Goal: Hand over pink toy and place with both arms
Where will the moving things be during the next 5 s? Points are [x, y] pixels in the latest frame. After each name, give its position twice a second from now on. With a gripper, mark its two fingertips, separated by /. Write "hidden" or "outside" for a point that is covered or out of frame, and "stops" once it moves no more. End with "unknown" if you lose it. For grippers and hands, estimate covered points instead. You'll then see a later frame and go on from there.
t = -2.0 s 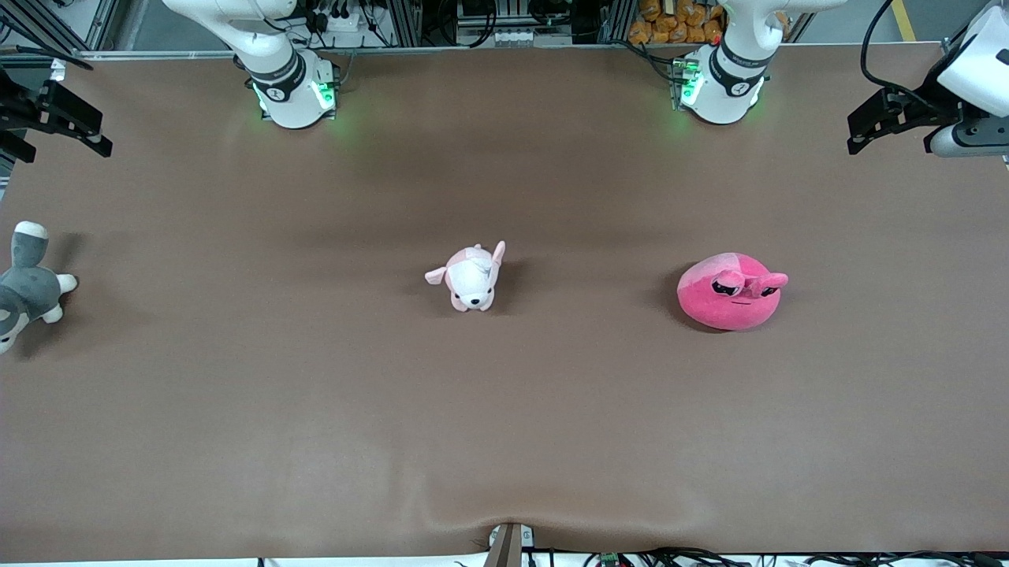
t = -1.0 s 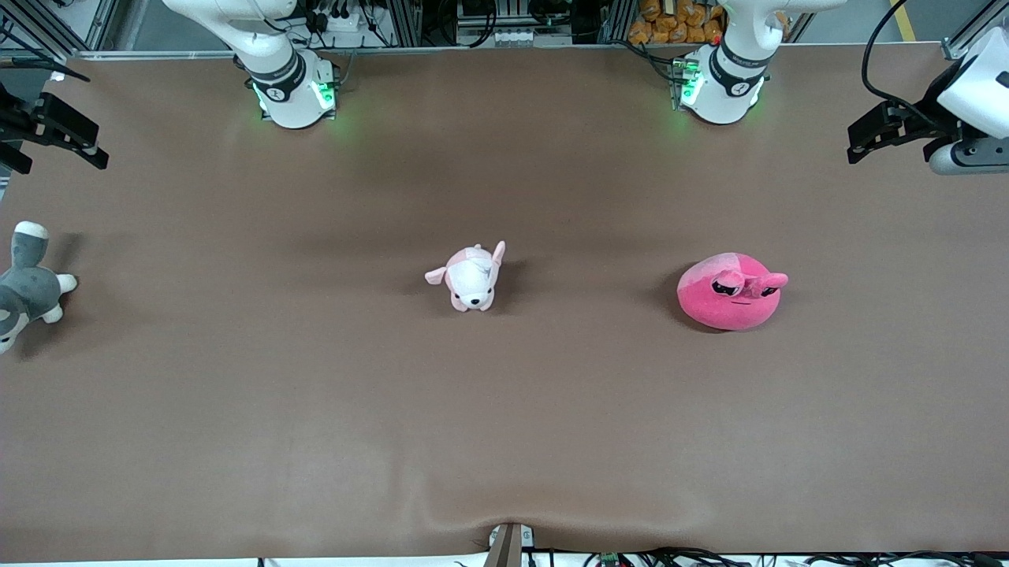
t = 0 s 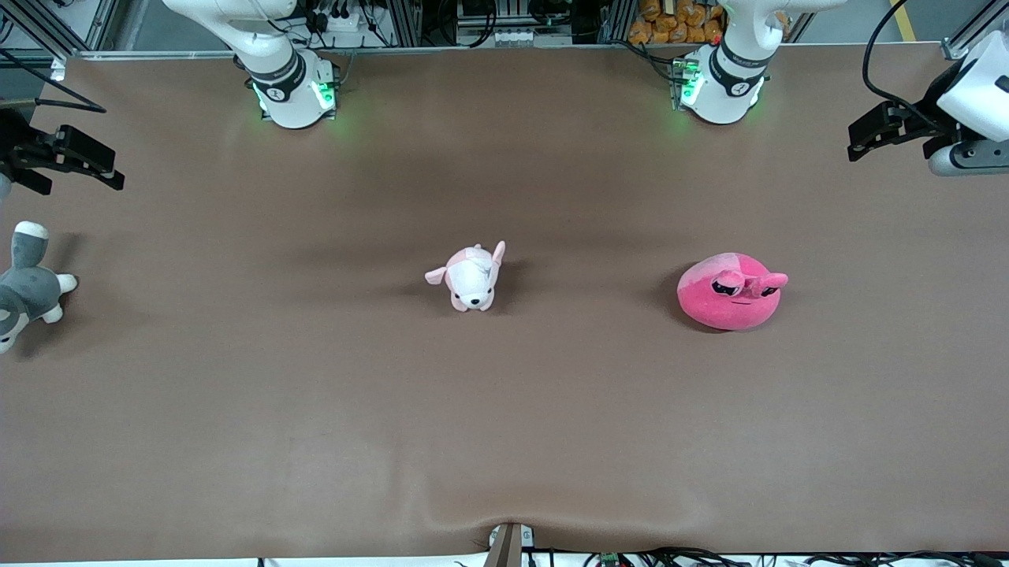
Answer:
robot's left gripper: [853, 160]/[924, 155] [852, 160]/[922, 156] [851, 161]/[921, 157] [853, 163]/[922, 157] [861, 167]/[928, 155] [891, 170]/[956, 152] [893, 185]/[940, 153] [853, 225]/[877, 178] [804, 262]/[816, 211] [786, 280]/[790, 231] [778, 291]/[780, 244]
robot's right gripper: [52, 188]/[119, 183] [57, 193]/[123, 189] [59, 199]/[124, 195] [59, 199]/[124, 195] [58, 199]/[123, 195] [55, 206]/[116, 204] [91, 219]/[135, 225] [175, 208]/[212, 229] [249, 203]/[275, 243] [346, 208]/[356, 263] [421, 215]/[423, 274]

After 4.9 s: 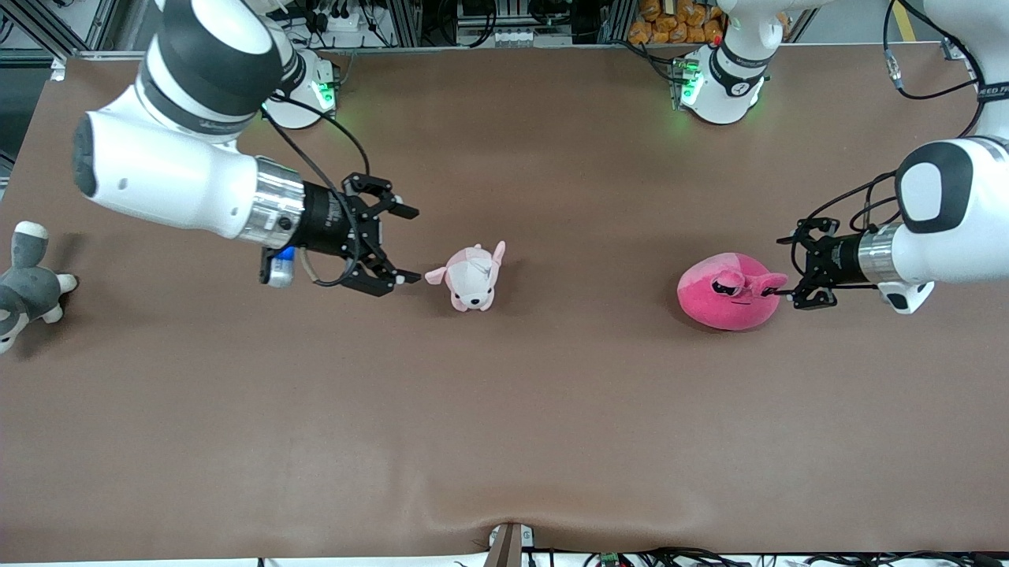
bright pink round plush toy: [730, 291] [730, 291] [730, 291] [731, 291] [699, 276] [645, 251] [580, 234] [544, 223] [540, 217] [503, 235] [388, 277]
robot's left gripper: [779, 289]/[781, 242] [772, 297]/[772, 256] [766, 288]/[766, 276] [771, 289]/[771, 282] [749, 266]/[749, 259] [677, 235]/[677, 228] [592, 204]/[591, 197] [553, 201]/[552, 194] [547, 197]/[546, 188] [574, 230]/[568, 180] [676, 245]/[690, 189]
robot's right gripper: [417, 217]/[419, 276] [443, 218]/[441, 278] [442, 219]/[440, 279] [441, 220]/[439, 279] [440, 221]/[437, 281] [442, 219]/[439, 279] [478, 198]/[478, 256] [501, 162]/[505, 218] [505, 184]/[506, 207] [495, 205]/[495, 214] [381, 253]/[379, 262]

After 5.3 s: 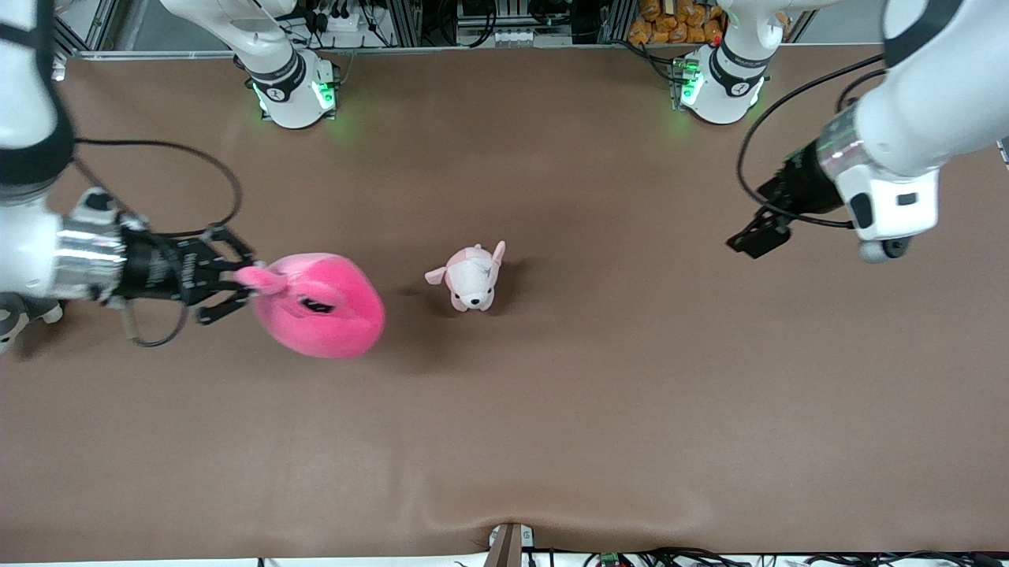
bright pink round plush toy: [315, 304] [239, 304] [221, 300] [217, 299] stops
robot's left gripper: [737, 244]/[764, 195] [814, 222]/[865, 189] [847, 198]/[910, 181] [820, 190]/[883, 181] [836, 184]/[902, 177] [844, 183]/[912, 179] [865, 187]/[932, 181] [865, 188]/[932, 182] [869, 191]/[936, 183] [887, 191]/[959, 181] [891, 188]/[964, 178]
robot's right gripper: [280, 277]/[278, 285] [188, 291]/[188, 298] [179, 287]/[180, 293] [161, 270]/[173, 297] [132, 285]/[152, 322] [97, 249]/[124, 286] [93, 192]/[132, 222] [62, 129]/[127, 145] [51, 136]/[114, 145] [44, 117]/[110, 124] [37, 119]/[105, 126]

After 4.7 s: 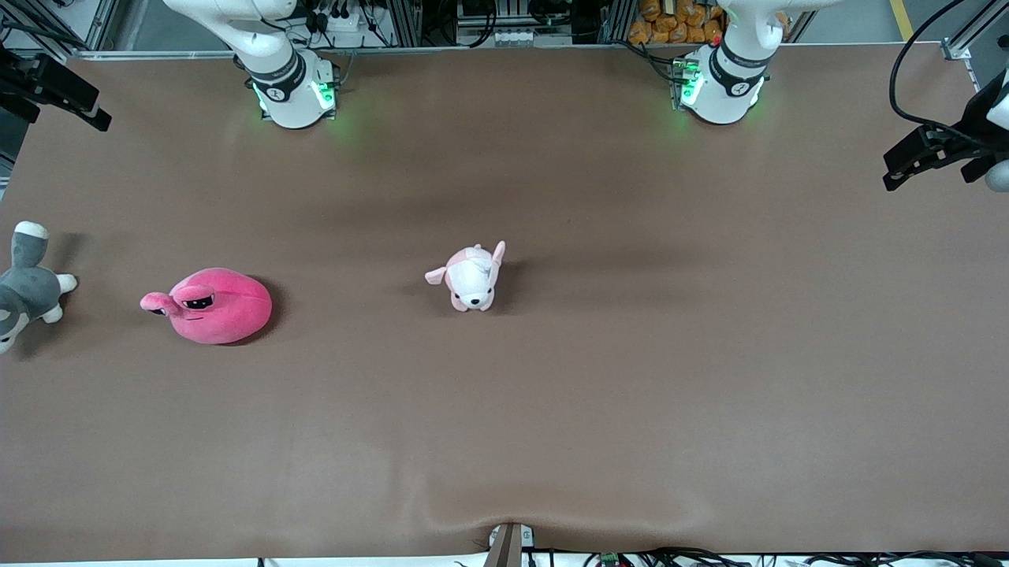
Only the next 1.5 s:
robot's left gripper: [892, 189]/[965, 179] [890, 186]/[962, 176] [869, 176]/[937, 169] [869, 176]/[938, 169]

